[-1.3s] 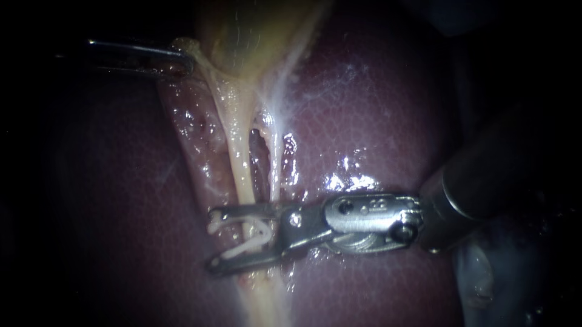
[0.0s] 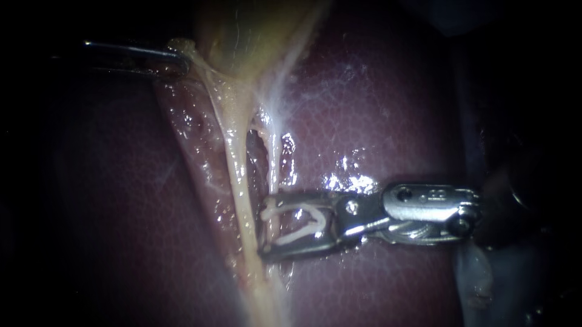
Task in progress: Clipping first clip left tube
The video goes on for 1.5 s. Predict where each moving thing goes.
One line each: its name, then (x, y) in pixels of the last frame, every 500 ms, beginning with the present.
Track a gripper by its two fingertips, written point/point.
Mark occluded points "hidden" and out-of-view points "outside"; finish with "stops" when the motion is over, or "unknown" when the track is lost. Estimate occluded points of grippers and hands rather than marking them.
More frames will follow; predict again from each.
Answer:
white surgical clip: (295, 223) (283, 221) (266, 230) (249, 246)
right gripper: (266, 200)/(260, 254) (253, 200)/(250, 251) (238, 211)/(235, 261) (218, 227)/(220, 278)

